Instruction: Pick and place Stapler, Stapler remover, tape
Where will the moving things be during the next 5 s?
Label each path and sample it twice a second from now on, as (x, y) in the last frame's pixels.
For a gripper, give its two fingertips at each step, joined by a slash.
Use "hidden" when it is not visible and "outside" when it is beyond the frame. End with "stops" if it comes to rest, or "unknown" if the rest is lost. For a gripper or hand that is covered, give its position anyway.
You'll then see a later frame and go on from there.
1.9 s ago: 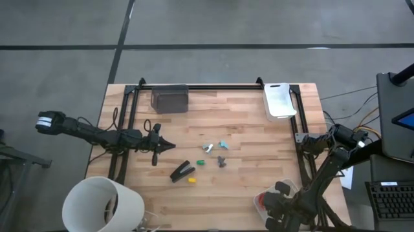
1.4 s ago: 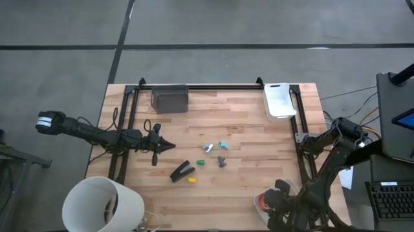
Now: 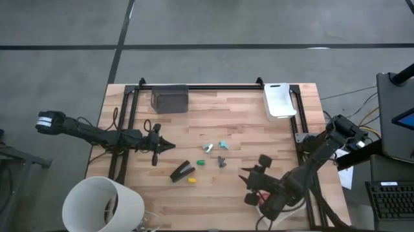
robot's right gripper: (240, 174)/(242, 169) (235, 162)/(236, 158) (233, 145)/(233, 145) (225, 143)/(225, 143) (223, 137)/(223, 137) (226, 137)/(226, 137) (224, 138)/(225, 134) (226, 138)/(228, 134) (225, 142)/(227, 138) (224, 142)/(225, 138) (221, 143)/(222, 141)

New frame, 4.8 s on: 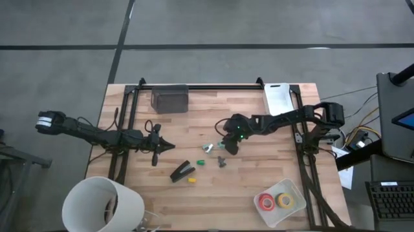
teal staple remover: (221, 145) (220, 146) (219, 146) (219, 147) (219, 147) (219, 148) (218, 147) (227, 140) (238, 131) (258, 117) (272, 103)
robot's right gripper: (221, 143)/(222, 140) (220, 144)/(220, 141) (219, 143)/(219, 141) (218, 143)/(218, 142) (218, 145)/(218, 144) (218, 146)/(218, 146) (218, 146)/(218, 146) (223, 140)/(223, 140) (238, 130)/(238, 130) (258, 116)/(258, 116) (271, 104)/(271, 104)

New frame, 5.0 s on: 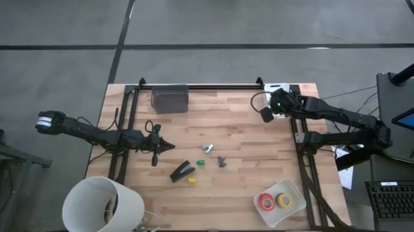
robot's right gripper: (271, 104)/(271, 104) (278, 98)/(278, 98) (277, 99)/(277, 99) (275, 103)/(275, 103) (274, 104)/(275, 103) (276, 101)/(280, 99) (268, 103)/(272, 101) (251, 118)/(253, 116) (239, 140)/(240, 138) (235, 152)/(236, 150) (226, 162)/(229, 159)

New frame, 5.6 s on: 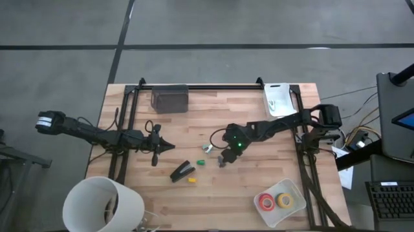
dark gray staple remover: (222, 162) (222, 162) (222, 162) (221, 160) (220, 156) (219, 154) (219, 154) (218, 154) (216, 152) (217, 150) (221, 145)
robot's right gripper: (223, 162)/(226, 159) (222, 160)/(224, 158) (222, 161)/(224, 160) (222, 164)/(223, 162) (222, 162)/(223, 161) (221, 153)/(223, 152) (219, 152)/(221, 152) (219, 151)/(220, 151) (220, 151)/(220, 151) (220, 149)/(220, 149) (223, 145)/(223, 145)

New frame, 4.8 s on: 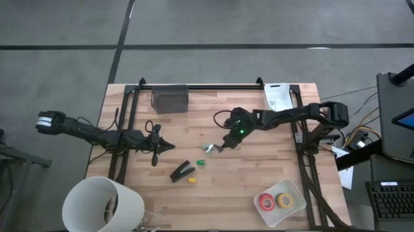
dark gray staple remover: (219, 148) (226, 141) (241, 131) hidden hidden hidden hidden hidden (274, 114) hidden hidden
robot's right gripper: (222, 147)/(222, 147) (229, 141)/(229, 141) (243, 132)/(243, 132) (267, 117)/(267, 117) (278, 107)/(278, 107) (277, 108)/(277, 108) (276, 111)/(276, 111) (275, 111)/(277, 110) (268, 105)/(272, 104) (249, 116)/(251, 114) (233, 130)/(234, 128)

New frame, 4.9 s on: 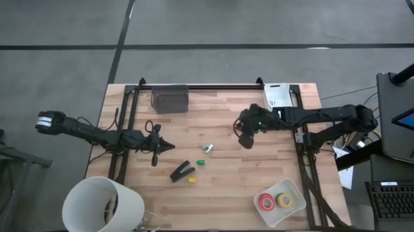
mint and silver staple remover: (208, 148) (208, 148) (208, 148) (208, 148) (208, 148) (208, 148) (209, 147) (214, 139) (229, 127) hidden hidden
robot's right gripper: (236, 127)/(237, 125) (228, 141)/(229, 137) (218, 150)/(218, 144) (210, 152)/(209, 147) (209, 153)/(208, 148) (209, 153)/(208, 150) (209, 151)/(209, 151) (211, 147)/(211, 147) (229, 131)/(229, 131) (249, 118)/(249, 118) (264, 105)/(264, 105)

